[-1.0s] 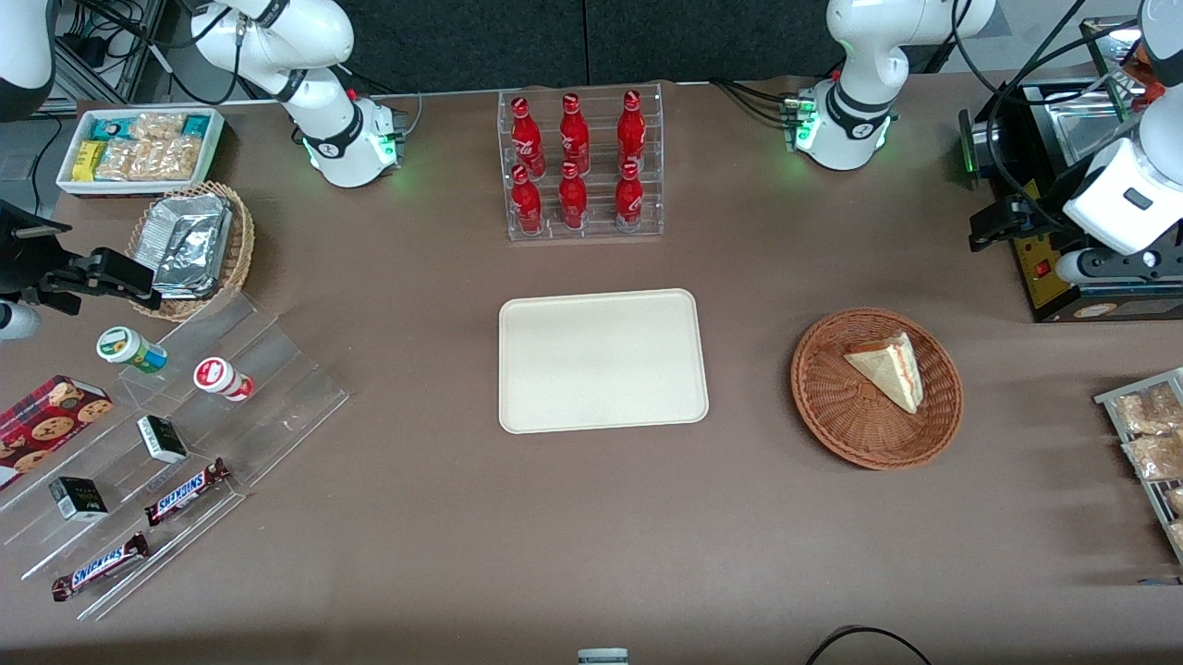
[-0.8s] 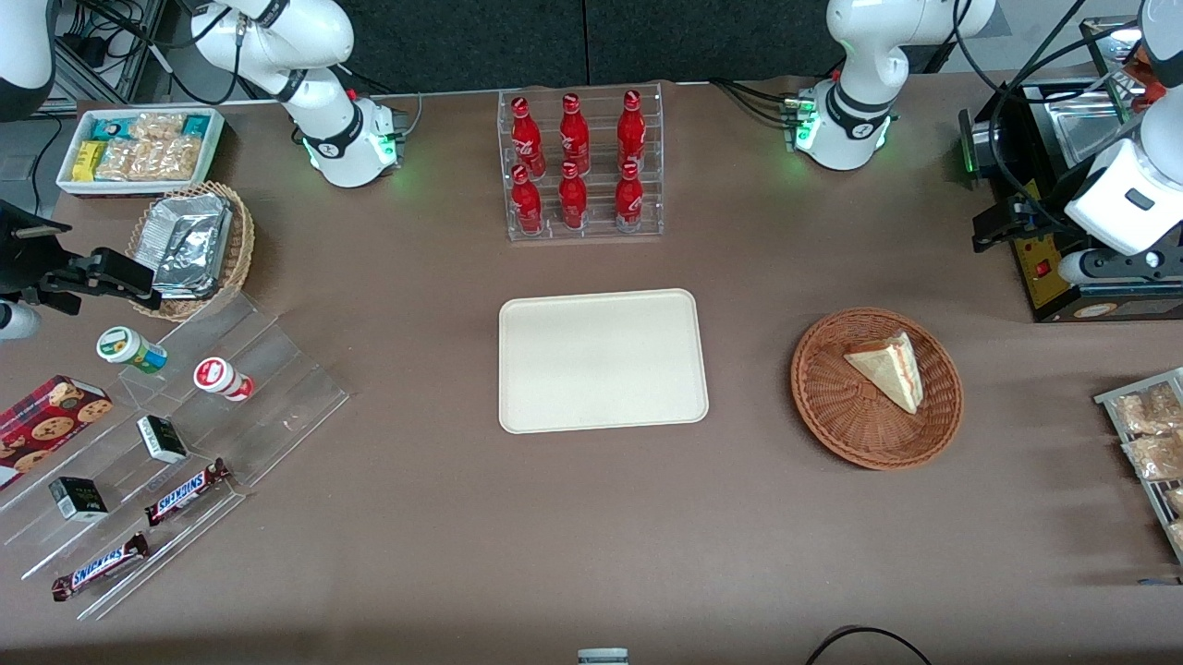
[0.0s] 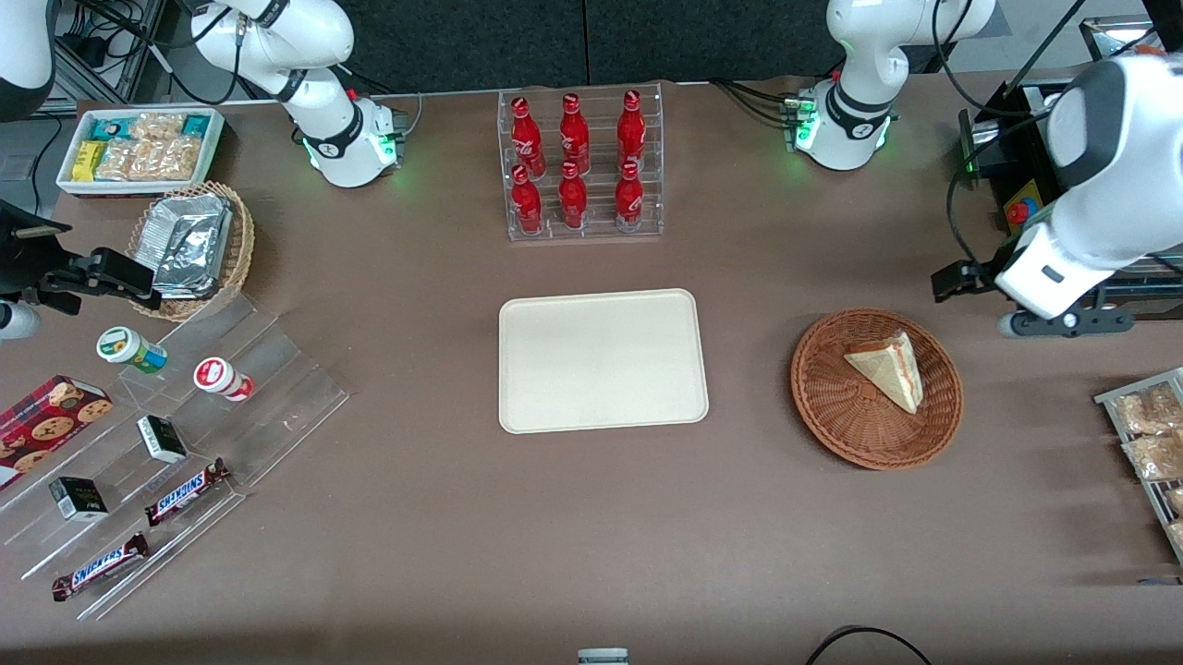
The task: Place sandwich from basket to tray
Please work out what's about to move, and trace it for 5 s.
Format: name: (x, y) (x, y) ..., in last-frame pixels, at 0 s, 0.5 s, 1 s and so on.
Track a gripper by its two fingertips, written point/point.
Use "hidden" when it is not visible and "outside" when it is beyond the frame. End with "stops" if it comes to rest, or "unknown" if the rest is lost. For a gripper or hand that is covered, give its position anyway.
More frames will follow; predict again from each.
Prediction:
triangular sandwich: (889, 369) (889, 369) (889, 369) (889, 369) (889, 369) (889, 370) (890, 373) (890, 377) (860, 378) (777, 376) (695, 373)
gripper: (939, 297)/(1003, 294) (909, 330)/(962, 313) (901, 348)/(945, 321) (888, 355)/(929, 328) (889, 362)/(927, 335) (880, 365)/(911, 339) (885, 358)/(895, 349) (890, 359)/(895, 354) (860, 359)/(867, 355) (774, 350)/(783, 348) (693, 347)/(701, 347)

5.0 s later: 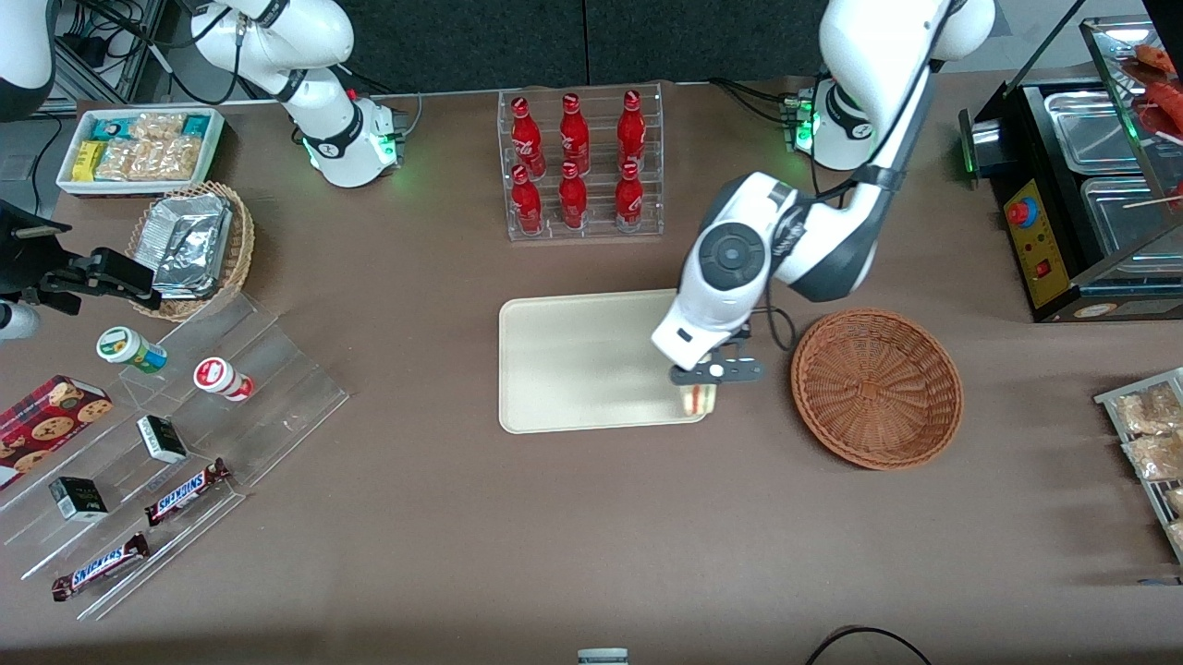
triangular sandwich: (697, 373) (642, 370) (612, 366) (603, 358) stops
gripper: (694, 347)/(703, 347) (636, 343)/(644, 343) (607, 343)/(615, 343) (601, 336)/(609, 336) (593, 336)/(615, 335) (575, 340)/(624, 338) (602, 360)/(655, 350) (664, 397)/(719, 381) (749, 409)/(806, 396) (813, 384)/(873, 377) (880, 306)/(947, 307)

